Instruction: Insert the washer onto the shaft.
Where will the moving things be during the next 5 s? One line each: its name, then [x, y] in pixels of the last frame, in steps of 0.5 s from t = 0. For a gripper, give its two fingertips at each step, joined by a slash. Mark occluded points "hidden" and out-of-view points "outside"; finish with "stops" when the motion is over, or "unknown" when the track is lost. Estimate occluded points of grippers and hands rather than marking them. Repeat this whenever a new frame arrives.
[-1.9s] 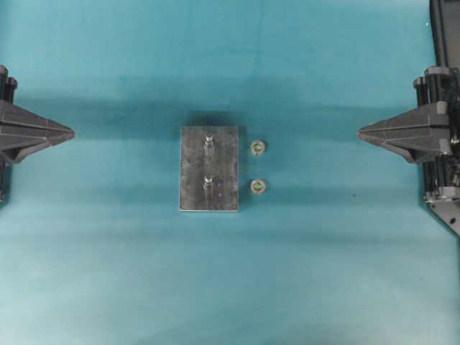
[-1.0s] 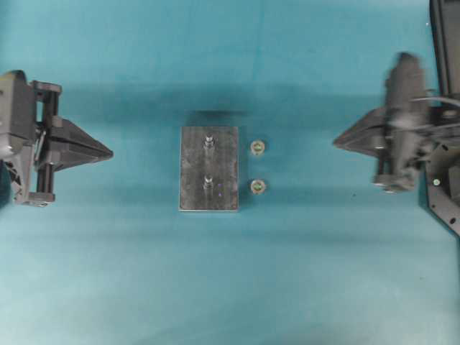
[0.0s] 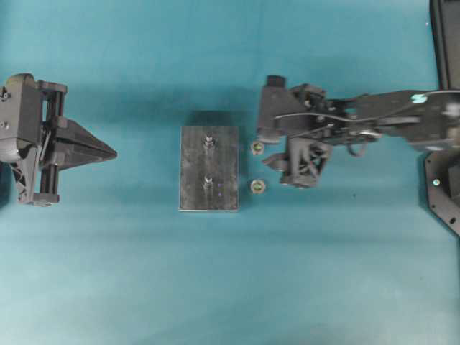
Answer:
metal ring washer: [257, 147] [257, 147] [257, 147] [248, 144] [239, 141] [223, 137] [210, 134] [206, 133] [207, 136] [208, 138] [209, 140]
robot's right gripper: [268, 163]/[272, 127] [260, 162]/[265, 128] [258, 162]/[263, 129] [259, 156]/[261, 142] [252, 148]/[254, 133] [222, 144]/[223, 128] [210, 143]/[211, 127] [210, 136]/[212, 120] [213, 142]/[214, 126] [211, 144]/[212, 128] [211, 160]/[214, 127]

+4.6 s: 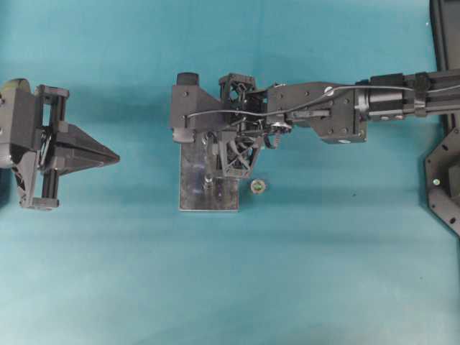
metal ring washer: [258, 186] [258, 186] [258, 186] hidden [258, 186] [258, 186] [258, 186] [242, 182] [220, 179] [208, 179] [207, 180]
robot's right gripper: [211, 144]/[212, 128] [211, 164]/[214, 133] [211, 137]/[217, 109] [240, 171]/[242, 142] [256, 195]/[258, 164] [260, 200]/[262, 170] [260, 193]/[261, 177] [254, 187]/[256, 173] [220, 181]/[221, 166] [212, 184]/[213, 169] [210, 185]/[211, 170]

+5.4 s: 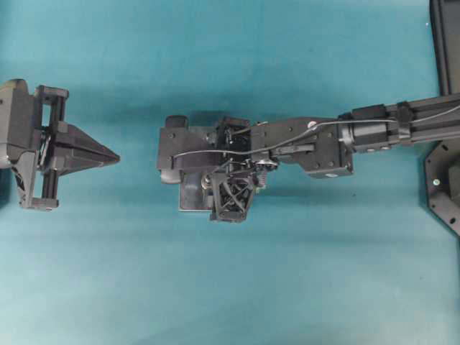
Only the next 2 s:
robot's right gripper: [211, 197]/[214, 165] [208, 193]/[210, 162] [207, 201]/[209, 173] [207, 186]/[210, 158] [223, 178]/[225, 149]

